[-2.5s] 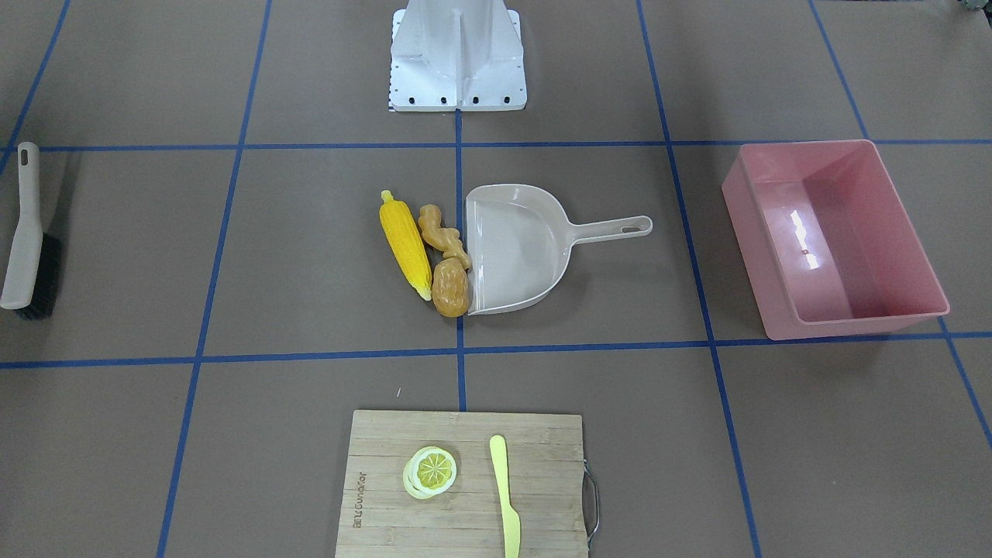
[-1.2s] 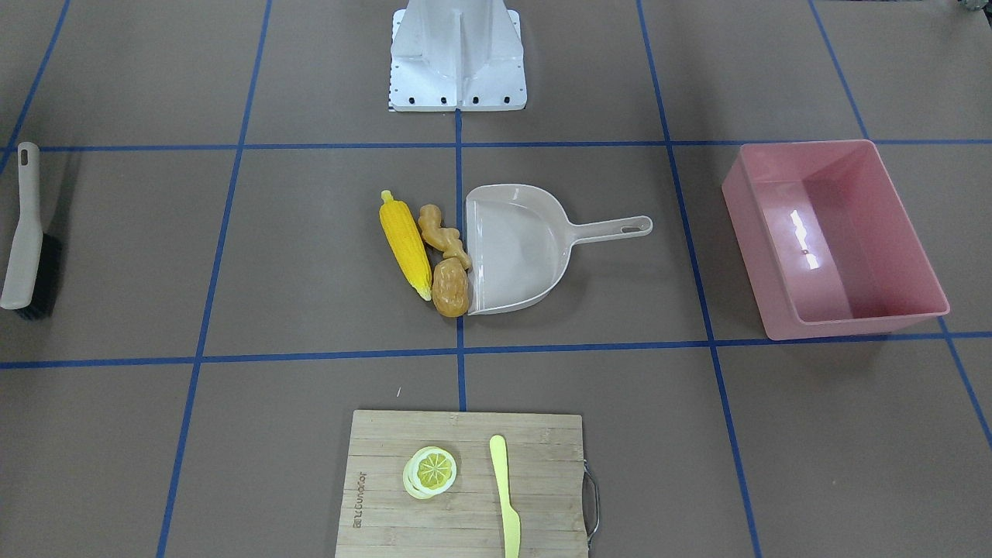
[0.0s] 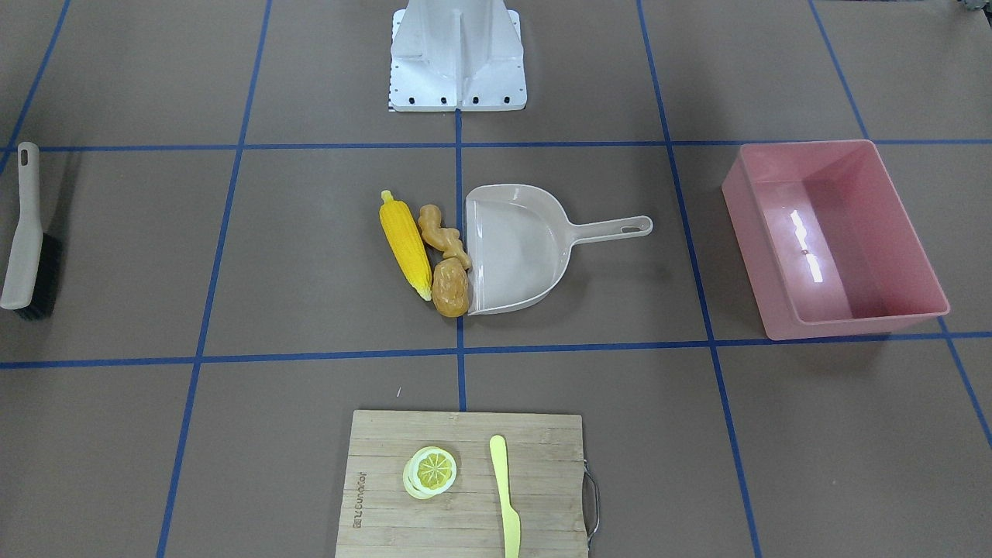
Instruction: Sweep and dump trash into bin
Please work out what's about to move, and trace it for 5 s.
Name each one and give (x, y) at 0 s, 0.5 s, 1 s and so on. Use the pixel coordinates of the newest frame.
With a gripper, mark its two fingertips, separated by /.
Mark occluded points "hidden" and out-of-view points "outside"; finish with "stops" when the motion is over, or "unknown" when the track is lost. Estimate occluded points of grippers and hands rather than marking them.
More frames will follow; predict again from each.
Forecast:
robot's left gripper: outside/(986, 137) (943, 213)/(882, 183) (739, 246)/(695, 197) (671, 241)/(635, 190) (661, 233)/(630, 181) (646, 226)/(624, 176) (641, 224)/(624, 180) (611, 233)/(596, 189) (601, 256)/(585, 211) (598, 266)/(583, 221) (585, 259)/(572, 215)
robot's right gripper: outside outside outside outside outside (12, 169)/outside (50, 175)/outside (66, 181)/(12, 183) (69, 178)/(15, 179) (71, 176)/(24, 177) (66, 170)/(44, 171)

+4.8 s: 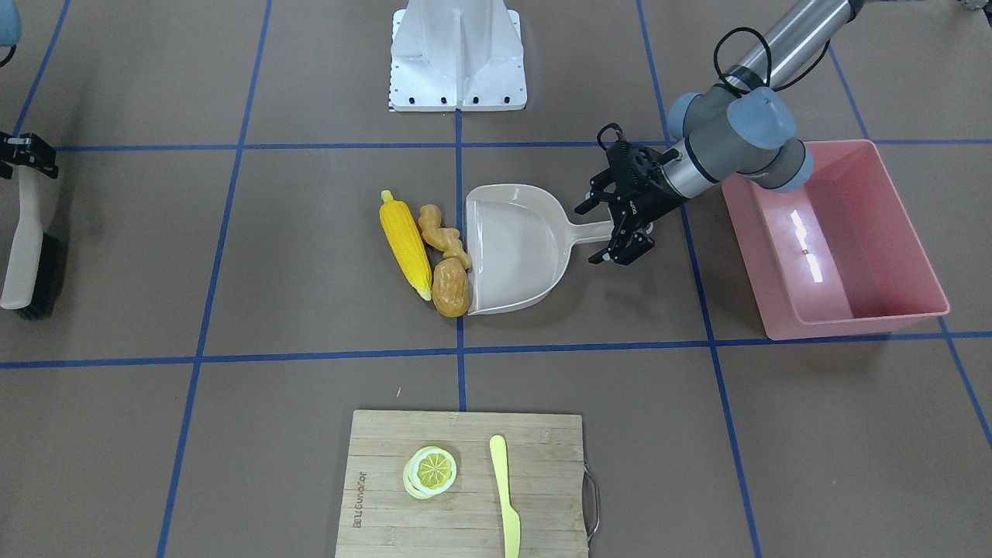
white brush with black bristles: (29, 243) (39, 238) (48, 233) (114, 234) (194, 235) (265, 223) (313, 215) (346, 217) (379, 223) (406, 223) (427, 219)
yellow corn cob: (405, 245) (405, 245) (405, 245) (405, 245) (405, 245) (405, 245) (405, 245) (405, 245) (415, 243) (435, 239) (456, 235)
tan ginger root: (442, 236) (442, 236) (442, 236) (442, 236) (442, 236) (441, 236) (440, 236) (440, 237) (448, 234) (466, 231) (487, 230)
brown potato: (449, 288) (449, 288) (449, 288) (449, 288) (449, 288) (449, 289) (447, 290) (447, 291) (447, 292) (455, 291) (473, 289)
robot's left gripper: (591, 261)/(577, 217) (578, 258)/(566, 214) (575, 260)/(563, 216) stops
robot's right gripper: (71, 172)/(32, 173) (66, 167)/(50, 168) (91, 156)/(75, 158) (154, 157)/(139, 159) (226, 161)/(211, 163) (290, 148)/(274, 150) (332, 128)/(316, 130) (358, 136)/(343, 138) (391, 148)/(376, 150) (415, 147)/(399, 149) (445, 144)/(430, 147)

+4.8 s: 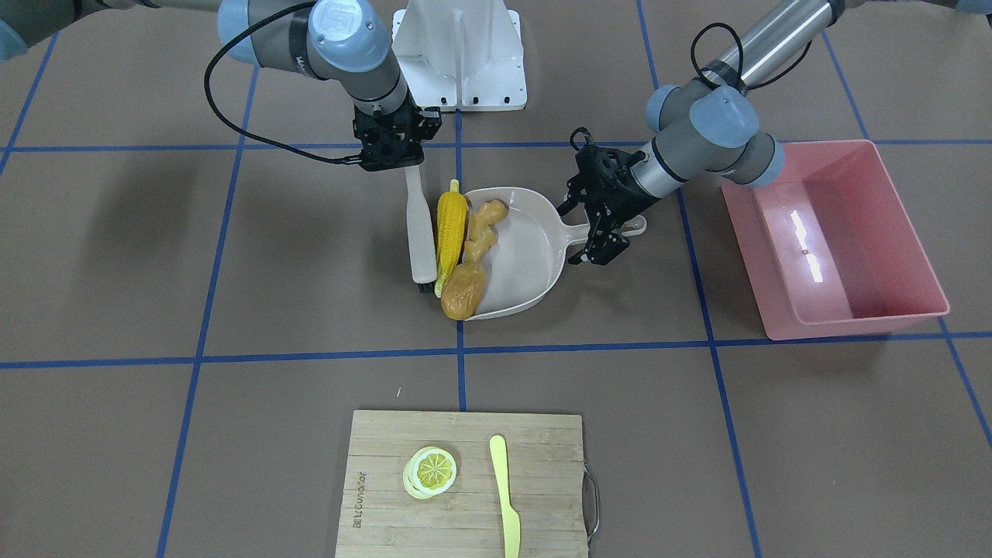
white dustpan: (521, 250) (521, 250) (521, 250) (521, 250) (520, 250) (519, 250) (517, 250) (542, 244) (579, 237) (616, 230) (747, 220)
white brush with black bristles: (419, 220) (439, 216) (460, 213) (471, 211) (465, 214) (410, 225) (354, 236) (260, 244) (149, 251) (38, 259) (21, 252)
yellow corn cob: (449, 236) (465, 234) (481, 233) (490, 233) (492, 233) (487, 234) (482, 235) (504, 231) (537, 224) (571, 217) (714, 217)
tan ginger root: (482, 229) (495, 231) (507, 233) (514, 234) (516, 234) (512, 235) (509, 235) (533, 231) (567, 224) (602, 217) (739, 210)
brown potato: (463, 290) (487, 289) (510, 287) (521, 287) (521, 287) (521, 287) (521, 287) (554, 280) (602, 270) (649, 261) (782, 231)
robot's left gripper: (570, 262)/(556, 219) (570, 262)/(556, 218) (570, 262)/(556, 219) (570, 262)/(557, 220) (567, 259)/(557, 225) (564, 254)/(558, 233) (560, 244)/(560, 243) (557, 236)/(557, 235) (594, 229)/(593, 229) (665, 213)/(664, 213) (796, 193)/(795, 193)
robot's right gripper: (428, 144)/(413, 146) (462, 142)/(447, 144) (477, 131)/(461, 133) (488, 128)/(472, 131) (483, 131)/(466, 133) (448, 133)/(431, 135) (336, 157)/(319, 158) (224, 186)/(205, 186) (139, 187)/(120, 186) (74, 175)/(57, 174) (51, 165)/(34, 165)

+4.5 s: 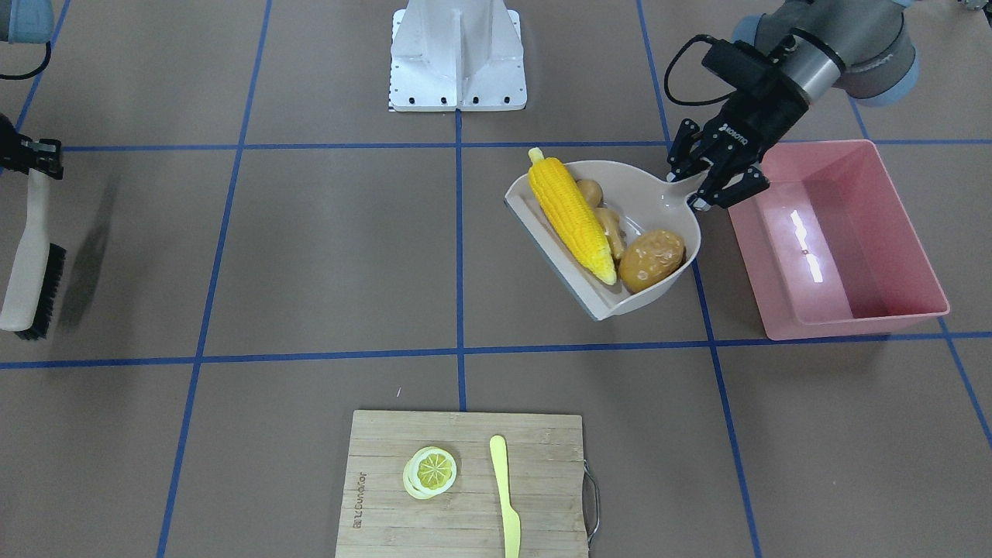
white dustpan: (617, 229) (751, 219) (886, 209) (959, 203) (970, 202) (969, 203) (969, 202) (971, 203) (977, 210) (982, 217) (950, 218)
white brush with black bristles: (34, 259) (20, 251) (6, 244) (0, 240) (1, 240) (2, 238) stops
yellow corn cob: (572, 217) (720, 217) (867, 217) (944, 215) (951, 214) (945, 217) (885, 236) (792, 263) stops
tan ginger root: (603, 217) (744, 210) (885, 203) (959, 197) (967, 196) (963, 200) (915, 230) (841, 279) (848, 292) (855, 305) (856, 304)
brown potato: (651, 260) (787, 230) (923, 200) hidden hidden (981, 178) (963, 186) (926, 206) (883, 242) (839, 279) (830, 284)
robot's left gripper: (669, 213)/(668, 212) (802, 192)/(801, 192) (936, 166)/(935, 165) outside outside outside outside outside outside outside outside
robot's right gripper: (73, 174)/(56, 174) (50, 164)/(33, 165) (34, 163)/(18, 164) (30, 162)/(15, 162) (30, 163)/(15, 163) (30, 165)/(14, 165) (40, 166)/outside (12, 178)/outside outside outside outside

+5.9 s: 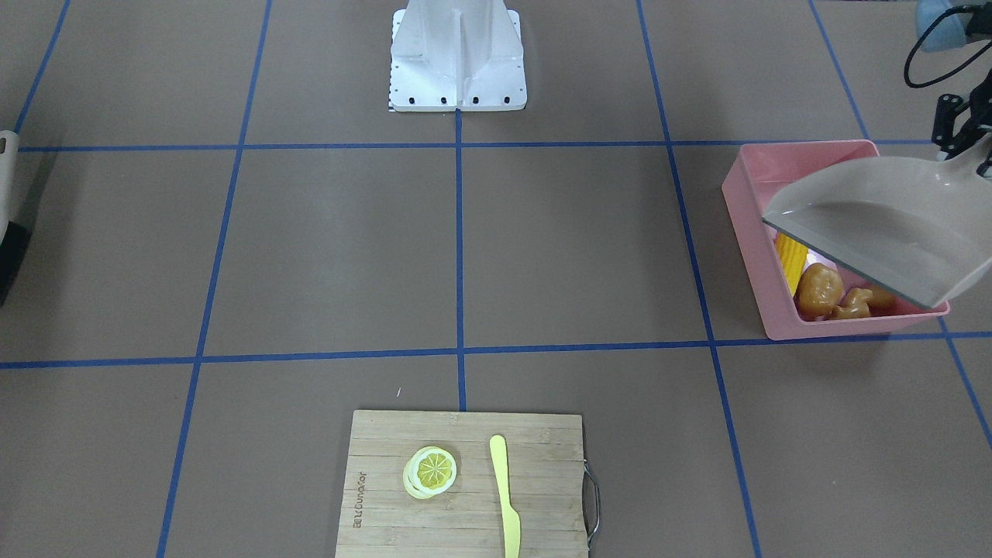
white dustpan: (890, 219) (758, 227) (626, 236) (553, 238) (533, 234) (524, 231) stops
robot's left gripper: (950, 188)/(948, 187) (760, 222)/(759, 222) (616, 230)/(616, 230) (588, 229)/(588, 228) (574, 231)/(574, 230) (570, 236)/(570, 234) (602, 253)/(592, 210) (756, 267)/(720, 226) outside/(927, 226) outside outside

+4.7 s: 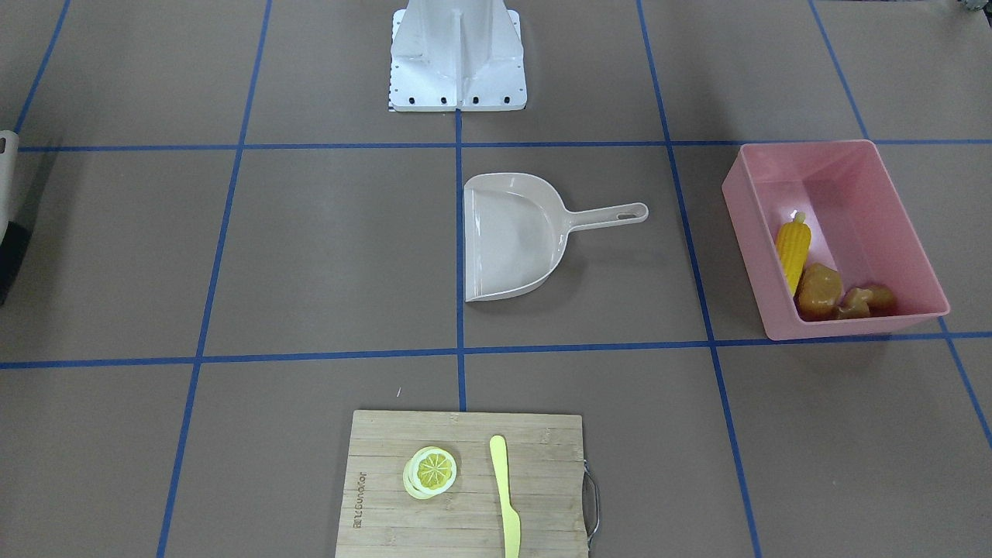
robot's left gripper: outside outside outside outside/(976, 150) stops

